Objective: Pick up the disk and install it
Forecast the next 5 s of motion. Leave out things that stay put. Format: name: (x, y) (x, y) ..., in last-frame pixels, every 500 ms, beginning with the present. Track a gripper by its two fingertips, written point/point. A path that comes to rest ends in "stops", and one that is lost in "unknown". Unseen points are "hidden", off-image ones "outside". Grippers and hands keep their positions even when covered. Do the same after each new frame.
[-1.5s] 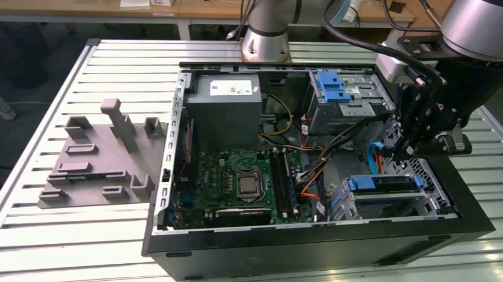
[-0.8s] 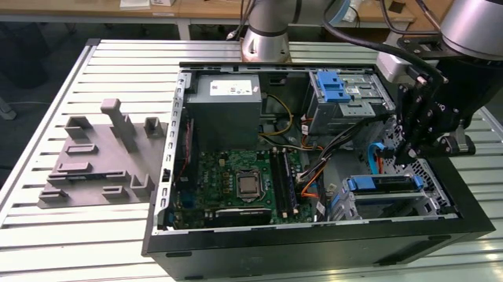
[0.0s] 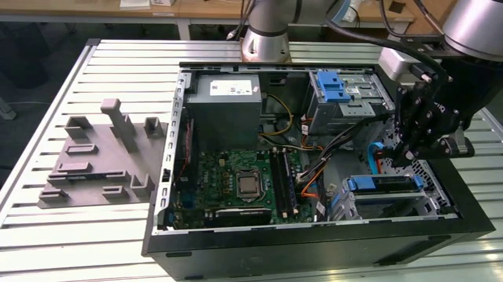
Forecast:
gripper: (399, 159)/(401, 162) (399, 162)/(401, 166) (399, 164)/(401, 168) (399, 164)/(401, 168) (400, 167)/(402, 170) (399, 168)/(402, 172) stops

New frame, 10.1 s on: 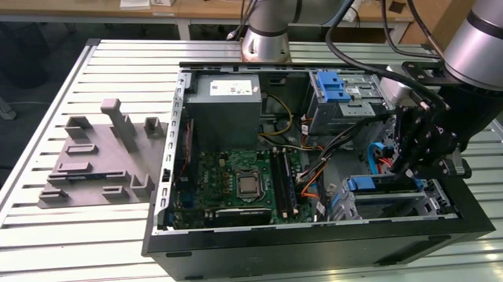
gripper: (398, 173)/(401, 177) (399, 169)/(403, 177) (402, 166)/(406, 174) (402, 167)/(406, 174) (404, 170)/(405, 170) (405, 169)/(405, 169) (404, 169)/(404, 169) (402, 169)/(402, 169) (403, 167)/(404, 167) (407, 163)/(407, 164) (409, 160)/(410, 161)

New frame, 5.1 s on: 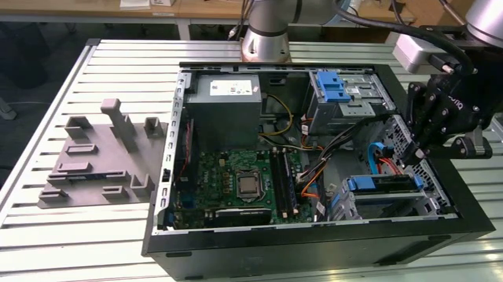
gripper: (410, 160)/(410, 161) (409, 160)/(409, 161) (408, 158)/(408, 158) (406, 155)/(406, 156) (400, 154)/(400, 155) (397, 152)/(397, 152) (394, 150)/(394, 151) (392, 147)/(392, 148) (392, 147)/(392, 148) (388, 144)/(391, 149) (386, 144)/(390, 152)

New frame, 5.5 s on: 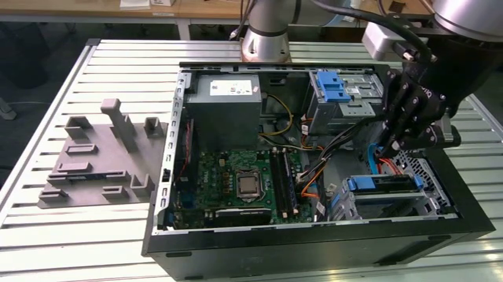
gripper: (384, 145)/(388, 153) (383, 147)/(387, 155) (383, 151)/(387, 159) (384, 157)/(388, 165) (384, 161)/(388, 169) (383, 161)/(386, 170) (382, 163)/(386, 172) (381, 163)/(384, 171) (382, 165)/(383, 169) stops

